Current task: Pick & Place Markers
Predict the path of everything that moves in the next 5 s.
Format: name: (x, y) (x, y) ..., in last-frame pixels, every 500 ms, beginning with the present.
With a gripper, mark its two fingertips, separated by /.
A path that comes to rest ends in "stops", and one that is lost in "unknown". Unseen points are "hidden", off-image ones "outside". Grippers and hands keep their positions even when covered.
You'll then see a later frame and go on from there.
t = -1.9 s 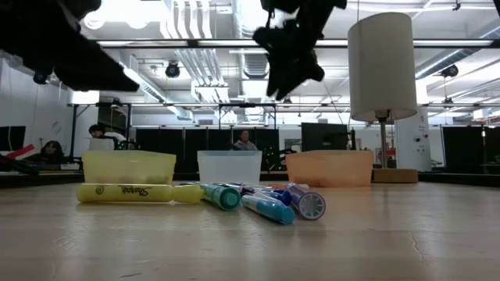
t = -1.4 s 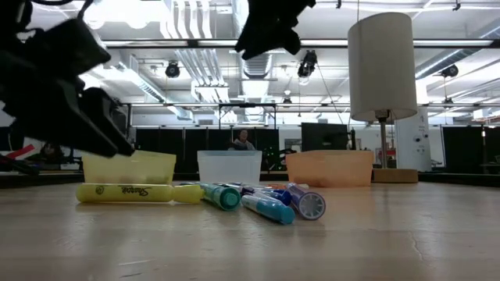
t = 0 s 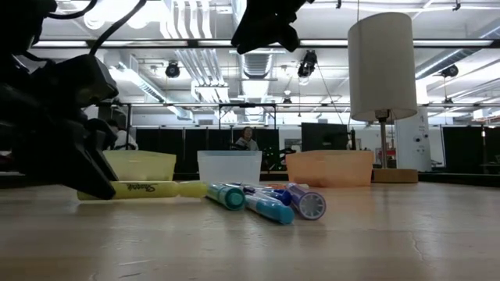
yellow highlighter: (142, 190) (146, 120) (151, 51) hidden hidden hidden hidden hidden hidden hidden hidden
green highlighter: (223, 195) (217, 195) (211, 196) (207, 196) (203, 195) (200, 195) (203, 195) (206, 196) (209, 196) stops
robot's left gripper: (114, 193)/(109, 194) (133, 142)/(128, 141) (139, 54)/(135, 49) (138, 14)/(133, 7) outside outside outside outside outside (148, 7)/outside (145, 22)/(137, 3)
robot's right gripper: (235, 45)/(239, 51) (266, 41)/(268, 45) (283, 72)/(287, 80) (205, 38)/(210, 62) outside outside outside outside outside outside outside

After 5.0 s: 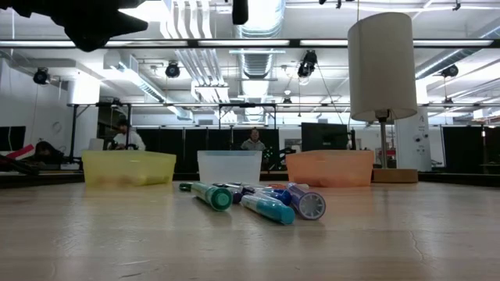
yellow highlighter: hidden hidden (255, 18) (283, 47) (310, 85) hidden hidden hidden hidden hidden hidden
robot's left gripper: (145, 22)/(137, 3) (142, 42)/(136, 23) (136, 25)/(126, 1) (135, 24)/(124, 0) (135, 24)/(124, 1) (135, 25)/(124, 1) (134, 26)/(124, 3) (134, 27)/(123, 4) (132, 37)/(121, 17) (130, 39)/(117, 17) (127, 49)/(108, 27)
robot's right gripper: outside outside (254, 2)/(257, 7) (274, 34)/(277, 38) (307, 75)/(310, 77) (322, 119)/(326, 119) (328, 143)/(333, 143) (324, 142)/(333, 143) (313, 131)/(322, 132) (278, 102)/(285, 106) (253, 73)/(258, 77)

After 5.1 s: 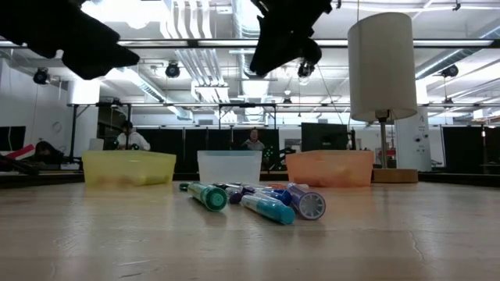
green highlighter: (208, 196) (208, 196) (208, 196) (210, 196) (212, 195) (217, 183) (219, 97) hidden hidden hidden hidden
purple highlighter: (305, 201) (305, 201) (306, 201) (310, 201) (314, 201) (381, 200) (465, 197) hidden hidden hidden hidden
teal-capped white marker: (269, 208) (269, 208) (270, 208) (275, 208) (280, 207) (291, 206) (297, 206) stops
blue-capped white marker: (268, 194) (268, 194) (269, 194) (273, 194) (278, 194) (286, 193) (291, 193) stops
purple-capped white marker: (260, 197) (260, 197) (261, 197) (267, 197) (273, 197) (290, 197) (299, 197) stops
robot's left gripper: (134, 56)/(117, 37) (157, 34)/(137, 14) (196, 94)/(178, 89) (216, 161)/(197, 169) (206, 195)/(186, 204) (194, 194)/(189, 196) (217, 109)/(213, 107) outside outside outside outside
robot's right gripper: (254, 71)/(258, 74) (262, 74)/(266, 75) (280, 86)/(283, 87) (281, 85)/(283, 86) (281, 84)/(283, 85) (287, 80)/(290, 81) (305, 42)/(307, 43) (298, 62)/(300, 64) outside/(232, 4) outside outside

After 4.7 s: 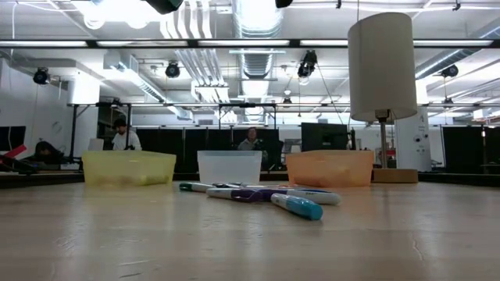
green highlighter: hidden hidden (188, 1) (235, 10) (276, 59) (308, 102) (323, 131) (327, 146) hidden hidden hidden
robot's left gripper: outside outside (205, 1)/outside (198, 25)/(193, 10) (189, 6)/outside outside outside outside outside outside outside
robot's right gripper: outside outside outside outside (284, 50)/(288, 52) (308, 91)/(312, 93) (323, 131)/(327, 132) (321, 147)/(327, 147) (317, 135)/(329, 137) (334, 83)/(346, 89) (394, 87)/(404, 89)

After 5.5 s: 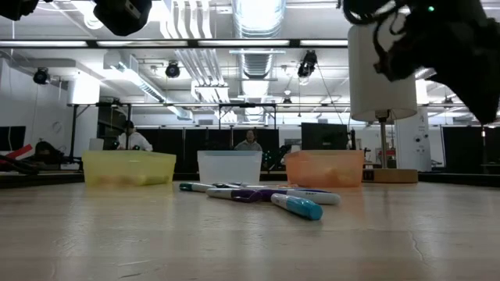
robot's right gripper: (490, 121)/(490, 121) outside outside outside outside outside outside outside outside outside outside

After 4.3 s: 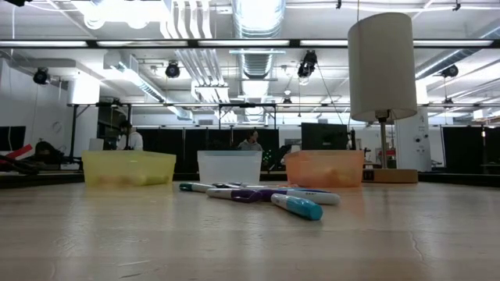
purple highlighter: hidden hidden hidden (491, 198) (475, 198) (459, 198) (435, 183) (374, 128) (313, 99) (316, 150) hidden
robot's right gripper: outside outside outside (460, 169)/(493, 173) (438, 215)/(473, 222) (446, 205)/(457, 205) (423, 196)/(427, 196) (356, 122)/(360, 123) (306, 95)/(310, 97) (307, 144)/(311, 145) (308, 158)/(314, 159)

